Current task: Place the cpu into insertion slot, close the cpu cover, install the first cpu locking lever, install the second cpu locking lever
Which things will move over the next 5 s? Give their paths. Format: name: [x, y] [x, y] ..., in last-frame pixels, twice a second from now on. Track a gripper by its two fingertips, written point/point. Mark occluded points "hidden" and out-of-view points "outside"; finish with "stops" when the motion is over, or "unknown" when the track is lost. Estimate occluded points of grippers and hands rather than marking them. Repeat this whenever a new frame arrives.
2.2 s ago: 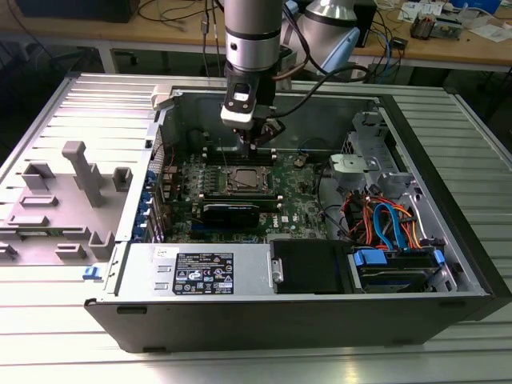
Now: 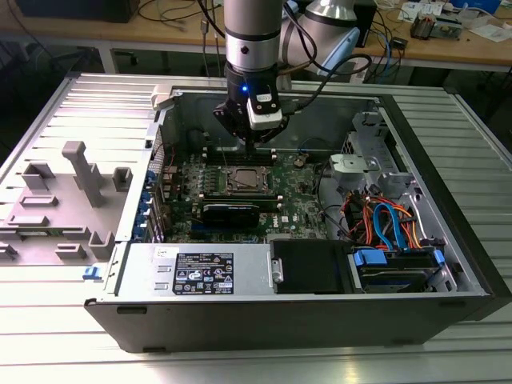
gripper: [251, 155]/[251, 154] [251, 155]/[251, 154] [251, 154]/[250, 154] [249, 153]/[249, 153] [248, 153]/[248, 153] [248, 153]/[247, 153] [247, 153]/[247, 153] [247, 153]/[247, 153] [247, 153]/[247, 153] [245, 153]/[244, 153] [241, 153]/[240, 153]

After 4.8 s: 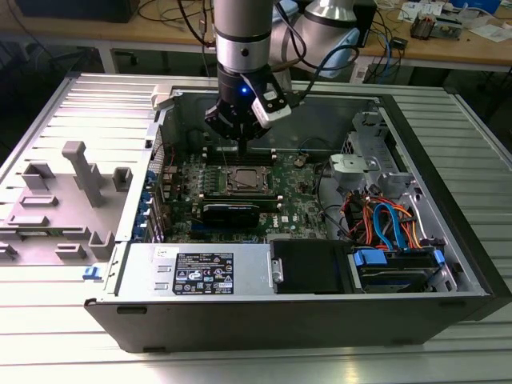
gripper: [242, 153]/[242, 153] [238, 153]/[238, 153] [236, 153]/[235, 153] [236, 153]/[235, 153] [236, 153]/[235, 153] [235, 153]/[235, 153] [231, 153]/[231, 153] [227, 153]/[226, 153] [223, 153]/[223, 153] [219, 153]/[219, 153] [217, 153]/[217, 153]

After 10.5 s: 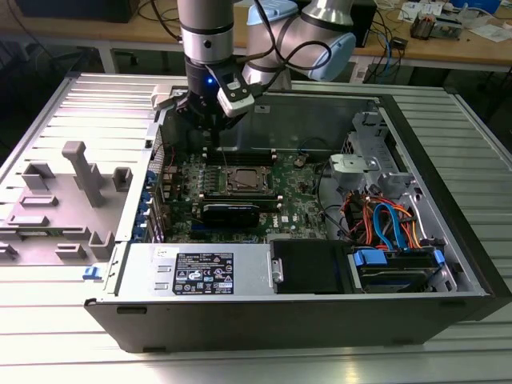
metal cpu locking lever: [224, 156] [226, 156] [231, 156] [239, 158] stops
gripper: [216, 144]/[216, 144] [221, 144]/[221, 144] [226, 144]/[226, 144] [227, 144]/[226, 144] [227, 144]/[226, 144] [228, 145]/[227, 145] [230, 148]/[229, 148] [233, 149]/[232, 149] [235, 150]/[235, 150] stops

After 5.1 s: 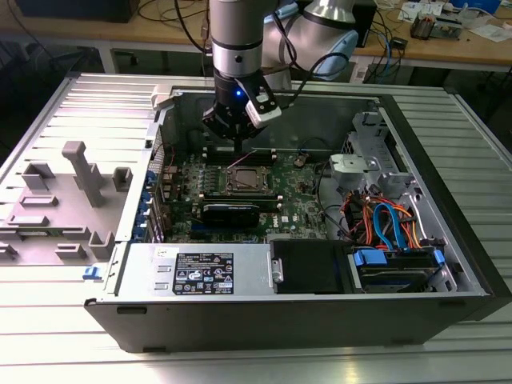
gripper: [238, 151]/[238, 151] [241, 154]/[241, 154] [242, 154]/[242, 154] [244, 154]/[244, 154] [248, 154]/[247, 154] [250, 155]/[249, 155] [252, 156]/[251, 156] [254, 158]/[253, 158] [254, 160]/[254, 160] stops

